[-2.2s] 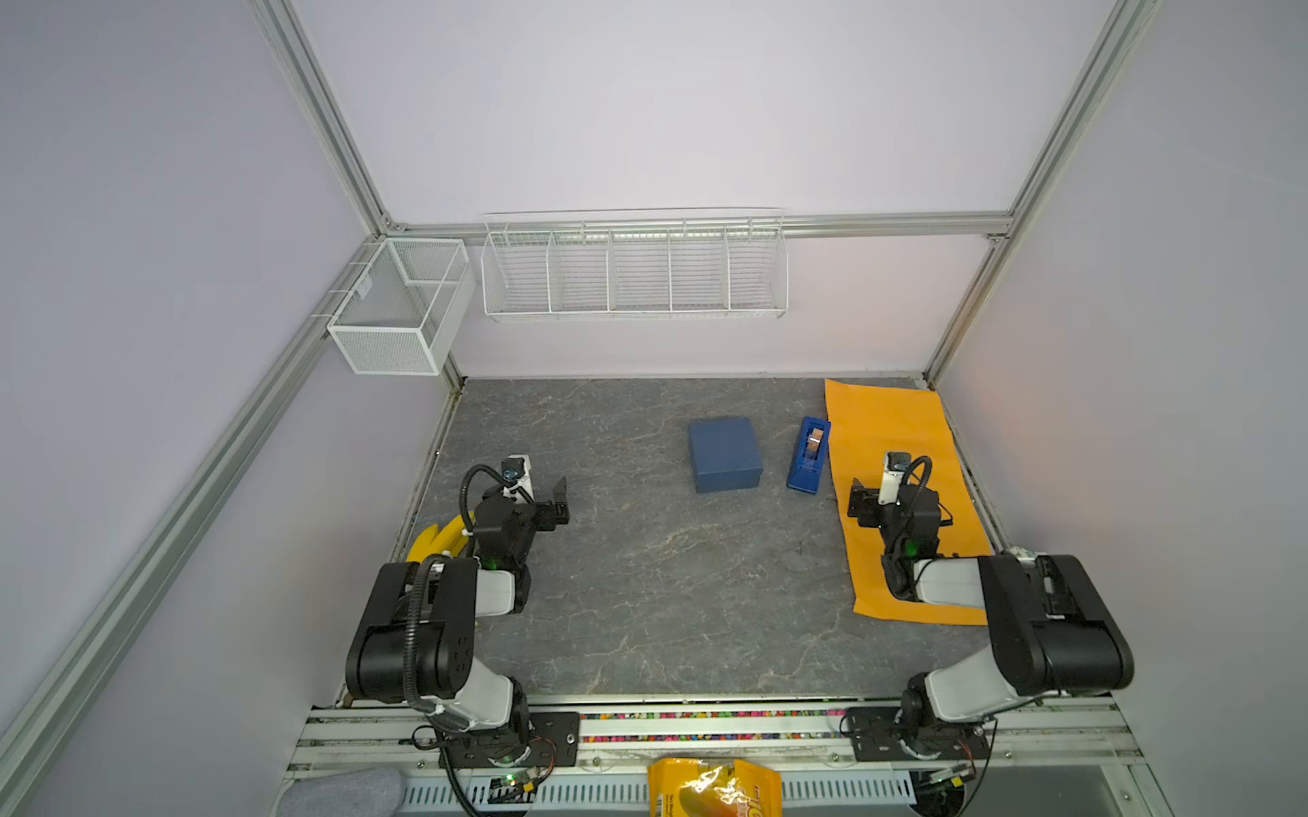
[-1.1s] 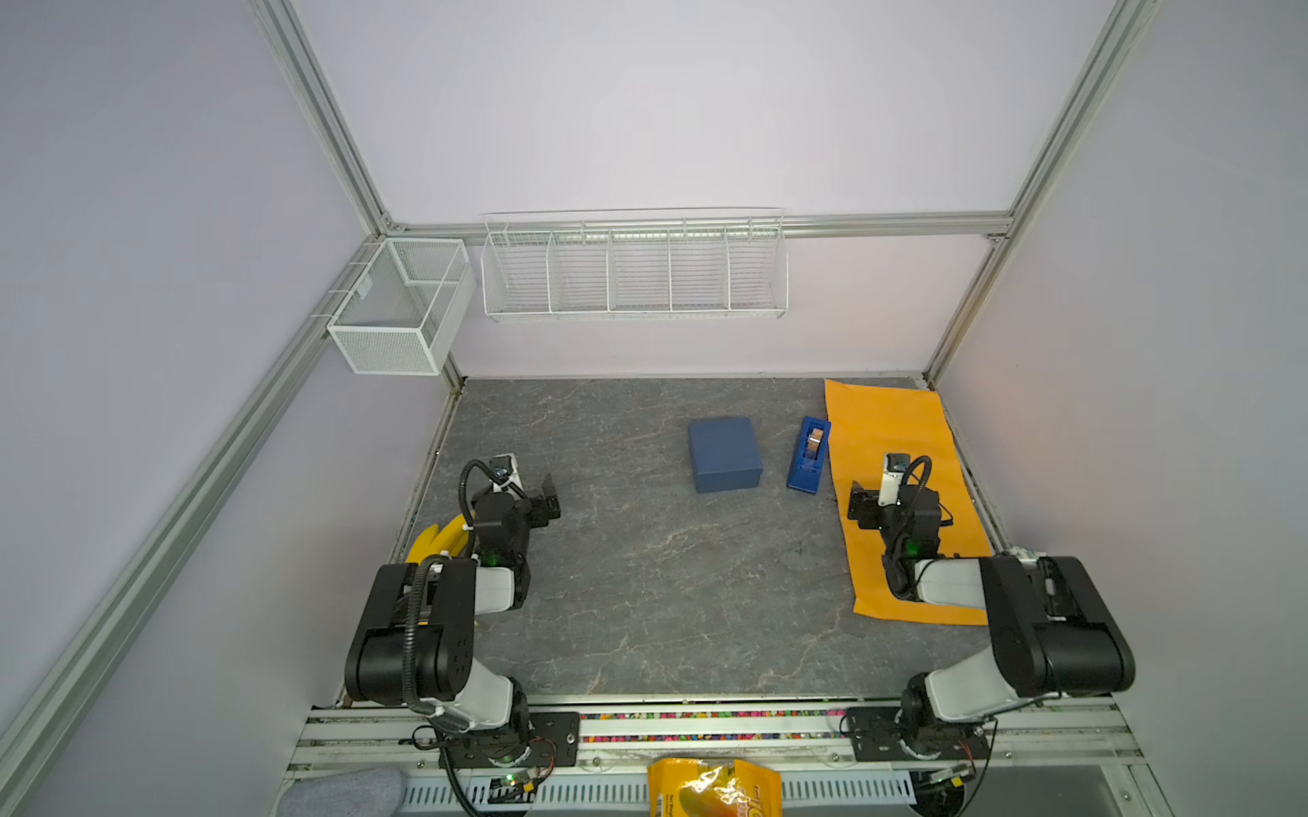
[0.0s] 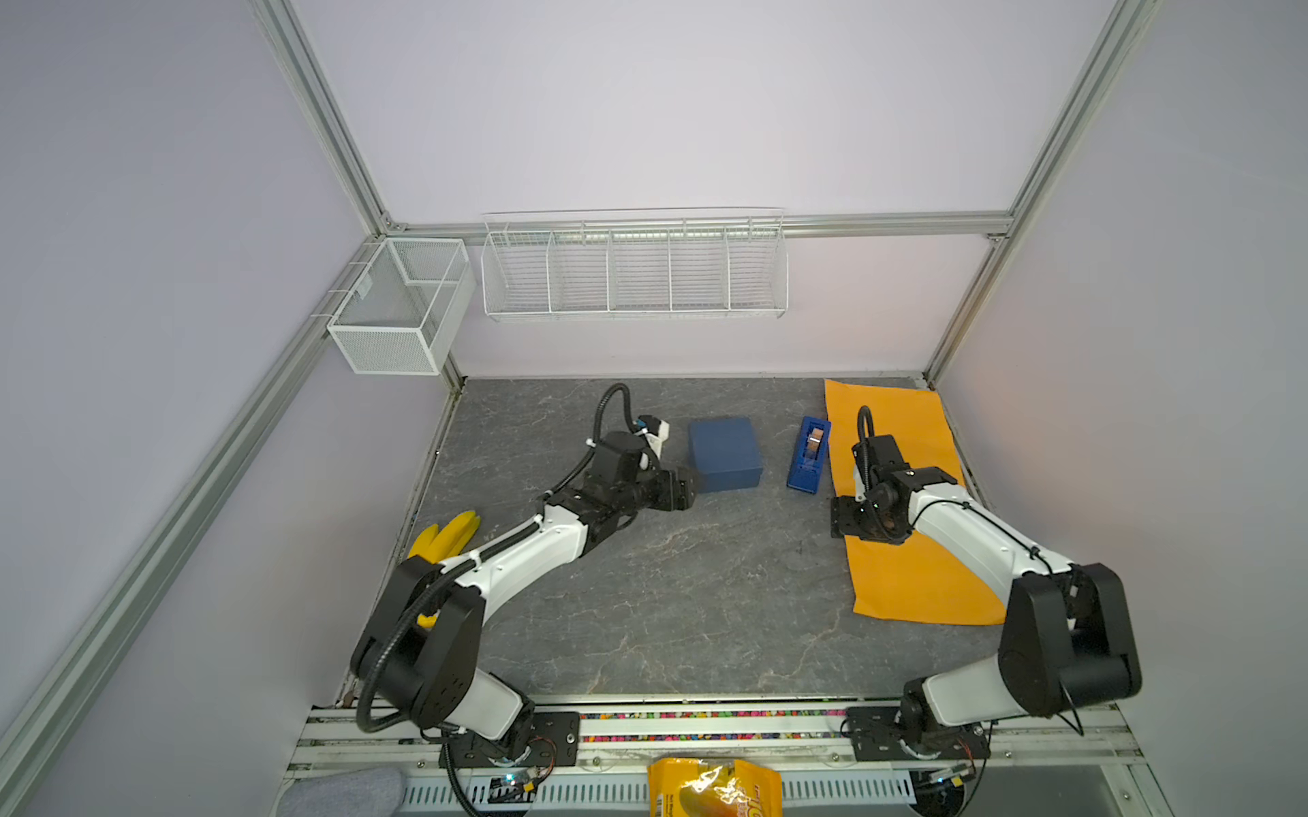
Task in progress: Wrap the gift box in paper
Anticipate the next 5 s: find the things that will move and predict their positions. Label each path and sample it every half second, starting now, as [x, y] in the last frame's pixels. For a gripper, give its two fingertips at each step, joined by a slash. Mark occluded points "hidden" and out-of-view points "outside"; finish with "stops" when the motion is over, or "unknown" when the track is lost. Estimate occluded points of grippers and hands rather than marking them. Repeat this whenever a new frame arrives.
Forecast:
orange wrapping paper: [903, 496] [903, 496] [901, 502] [893, 516] [889, 523] [889, 523] [888, 526] [887, 531] [828, 555] [771, 557] [750, 540]
robot's left gripper: [665, 474]/[701, 477] [730, 489]/[759, 490] [734, 479]/[762, 479] [720, 462]/[748, 462] [695, 429]/[727, 433] [690, 459]/[721, 462] [686, 463]/[718, 466] [678, 459]/[711, 463] [641, 455]/[677, 458] [617, 460]/[653, 460] [617, 476]/[653, 473]
robot's right gripper: [835, 528]/[873, 532] [837, 562]/[861, 563] [846, 568]/[848, 568] [792, 561]/[794, 561] [752, 540]/[773, 541] [800, 553]/[831, 546] [809, 563]/[822, 560] [801, 565]/[803, 565] [731, 540]/[733, 540] [678, 508]/[680, 509] [659, 462]/[677, 473]

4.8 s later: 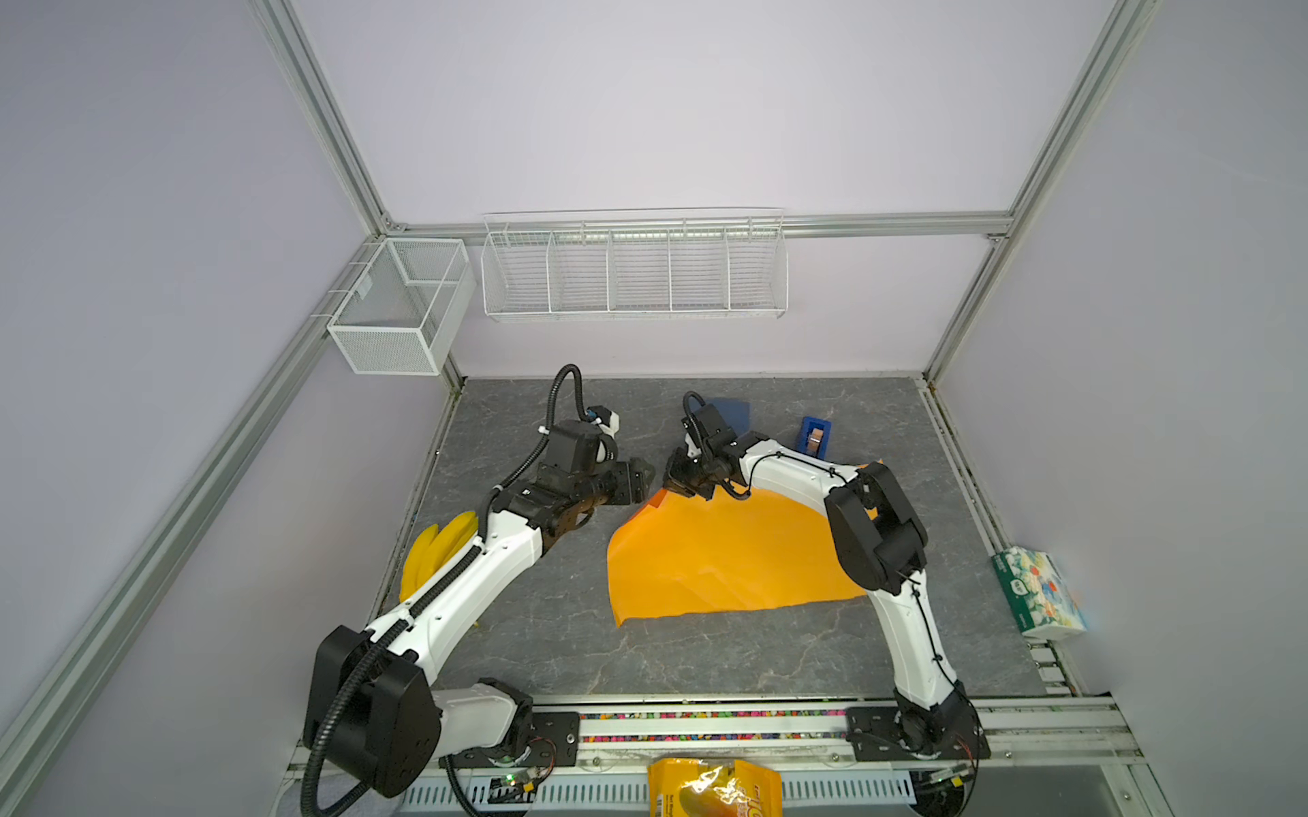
orange wrapping paper: [744, 547] [752, 537] [752, 537] [750, 538] [737, 545] [707, 566] [708, 565] [714, 563] [732, 558] stops
robot's left gripper: [616, 472]/[652, 471] [630, 486]/[663, 481] [650, 504]/[679, 497] [652, 515]/[680, 507] [639, 546]/[668, 538] [619, 564]/[651, 556] [606, 546]/[640, 538] [614, 553]/[646, 545] stops
robot's right gripper: [664, 484]/[666, 485] [692, 457]/[713, 469] [827, 460]/[867, 482] [863, 506]/[903, 532] [843, 521]/[878, 545] [837, 549]/[876, 574] [784, 527]/[810, 542] [786, 531]/[809, 546] [799, 514]/[822, 529] [809, 500]/[820, 508] [820, 503]/[828, 510]

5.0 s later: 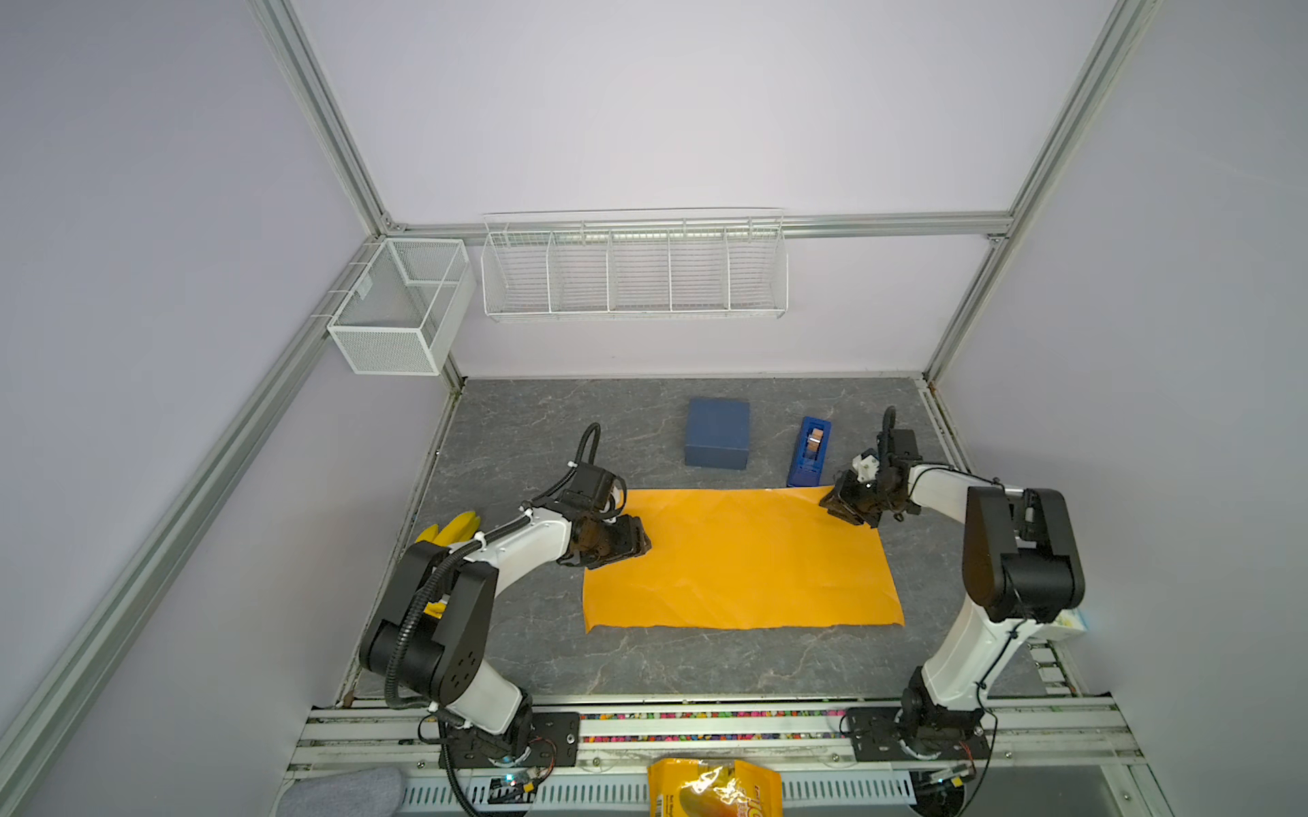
orange wrapping paper: [740, 556] [740, 556] [740, 556] [739, 556] [731, 556] [716, 559] stops
blue gift box: [717, 433] [717, 433] [717, 433] [717, 433] [717, 433] [717, 433] [717, 433] [717, 433] [717, 433] [697, 442] [693, 449]
robot's left gripper: [618, 555]/[649, 546] [607, 562]/[639, 553] [590, 569]/[624, 562] [585, 568]/[619, 560] [594, 551]/[628, 543] [597, 559]/[630, 550] [593, 578]/[626, 569] [597, 546]/[630, 537] [610, 507]/[642, 500] [630, 477]/[660, 471] [649, 449]/[676, 444]
robot's right gripper: [820, 503]/[829, 511] [825, 492]/[836, 501] [827, 479]/[853, 497] [847, 520]/[885, 540] [832, 533]/[867, 552] [823, 536]/[858, 553] [813, 477]/[847, 493] [753, 430]/[780, 443] [732, 422]/[751, 432] [710, 440]/[723, 444] [713, 449]/[729, 453]

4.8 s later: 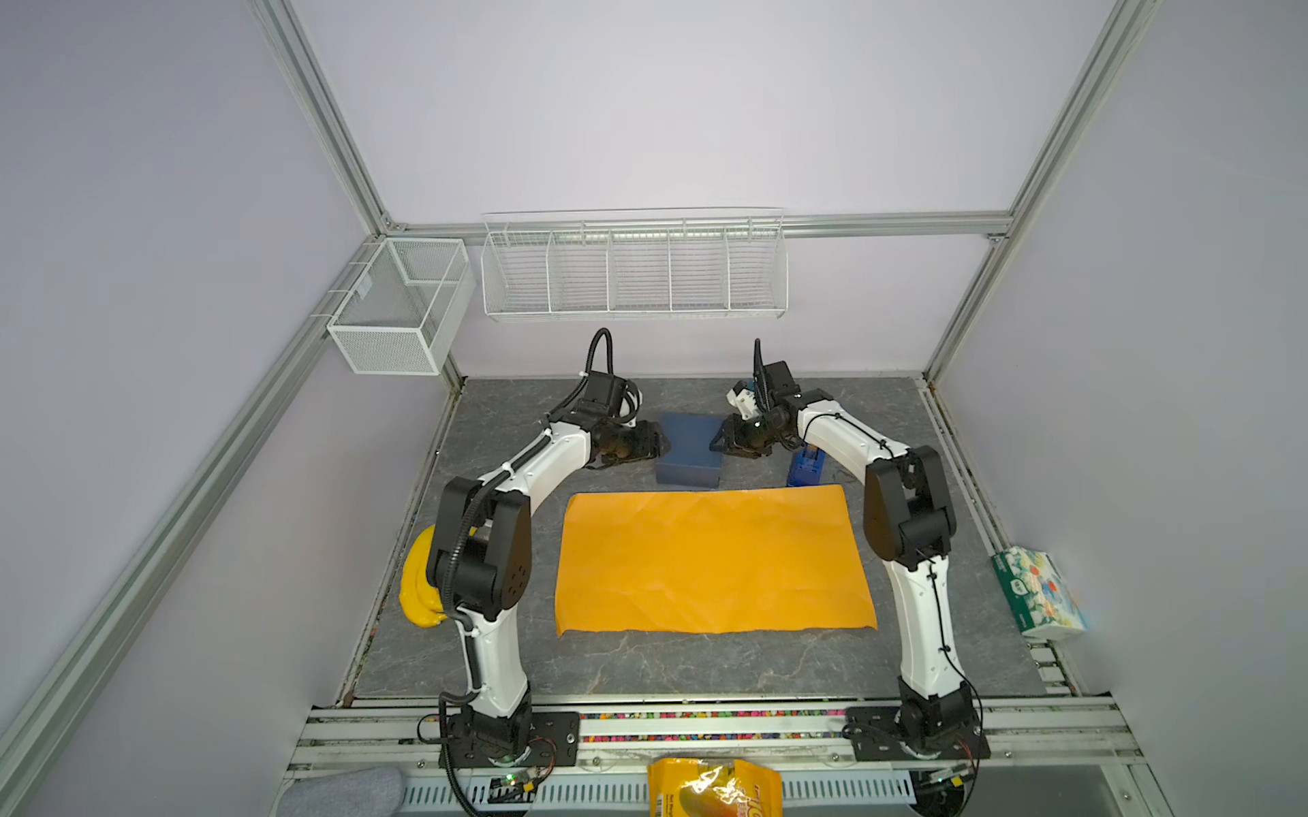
blue gift box: [691, 449] [695, 449] [697, 449] [700, 448] [704, 445] [707, 441] [709, 441] [709, 441] [704, 441] [707, 478] [721, 539]
robot's left gripper: [641, 452]/[670, 447] [663, 451]/[683, 445] [662, 452]/[683, 445] [658, 448]/[687, 438] [658, 454]/[692, 438] [669, 451]/[697, 432] [675, 446]/[700, 426] [678, 448]/[698, 431] [672, 442]/[693, 425] [671, 498]/[694, 482] [685, 546]/[708, 529]
robot's right gripper: [711, 448]/[724, 451] [720, 442]/[734, 448] [722, 440]/[731, 444] [727, 443]/[731, 445] [735, 441]/[737, 443] [740, 441]/[742, 442] [741, 441]/[743, 443] [742, 441]/[747, 444] [765, 423]/[771, 426] [785, 456]/[791, 460] [792, 476]/[799, 480]

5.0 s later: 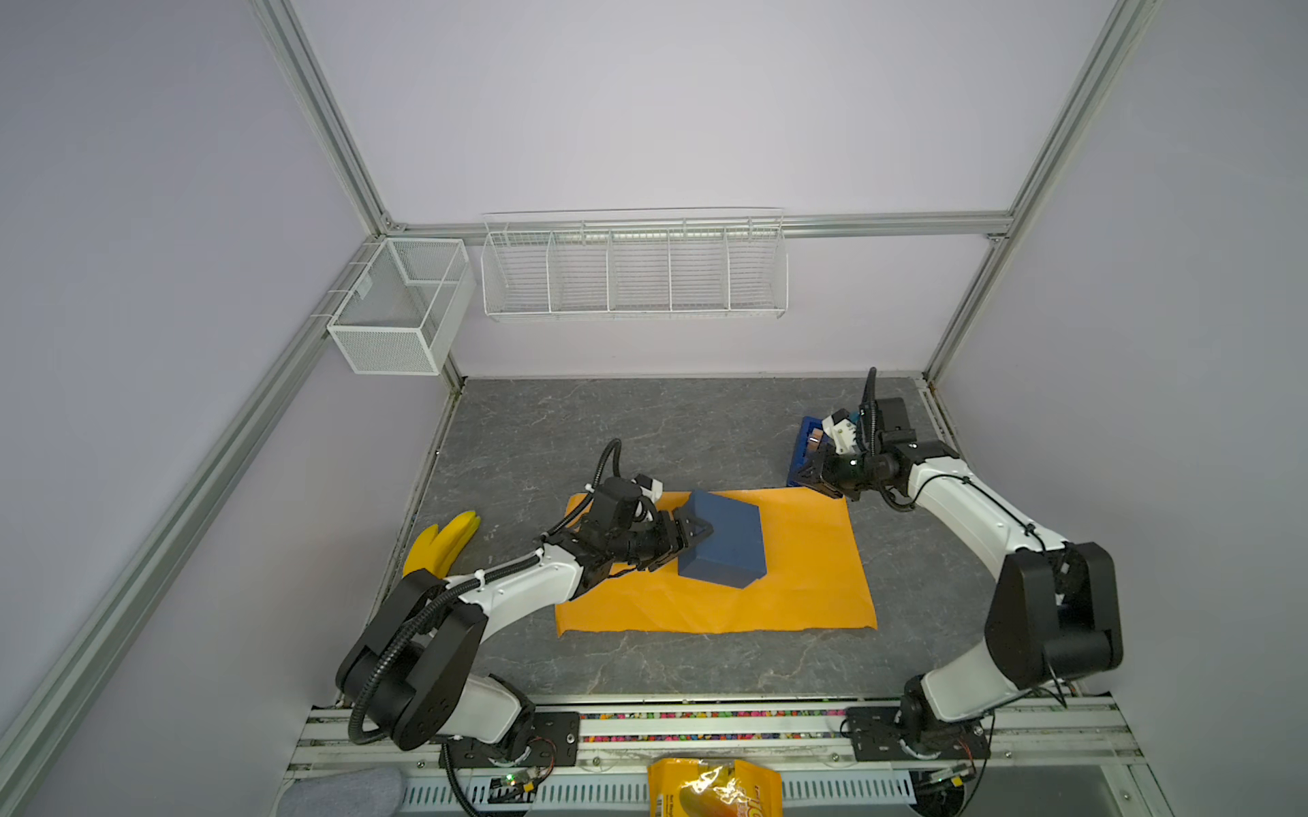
robot's right gripper: [792, 476]/[799, 480] [793, 477]/[799, 481] [794, 478]/[800, 481] [794, 481]/[801, 485] [757, 531]/[775, 538] [740, 555]/[756, 561] [740, 554]/[755, 560] [740, 555]/[755, 560] [743, 554]/[760, 560] [814, 528]/[834, 541] [853, 560]/[878, 589]

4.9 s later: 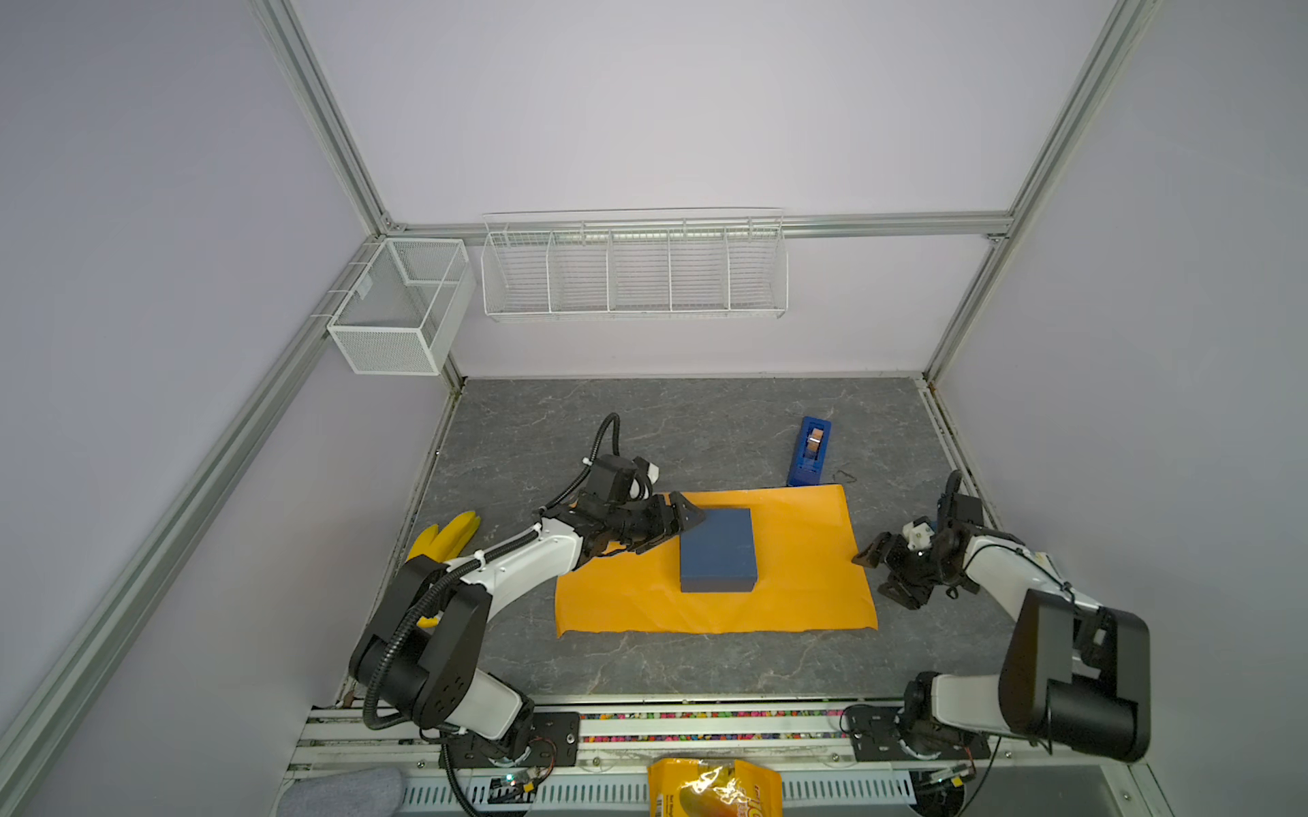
orange wrapping paper: [713, 560] [709, 560] [707, 560] [707, 560] [703, 558] [689, 556] [676, 556] [671, 556] stops
robot's left gripper: [673, 532]/[703, 517] [672, 539]/[702, 522] [671, 540]/[701, 524] [672, 540]/[702, 523] [665, 537]/[698, 522] [679, 505]/[709, 491] [710, 502]/[732, 492] [714, 507]/[725, 503] [715, 510]/[717, 509] [698, 516]/[700, 515] [683, 529]/[685, 528]
robot's right gripper: [854, 562]/[879, 590] [839, 553]/[857, 580] [840, 555]/[859, 583] [836, 575]/[852, 594] [836, 572]/[837, 574] [771, 556]/[772, 556] [726, 561]/[728, 561] [719, 564]/[720, 564] [712, 566]/[717, 566] [731, 540]/[753, 544] [719, 546]/[741, 551]

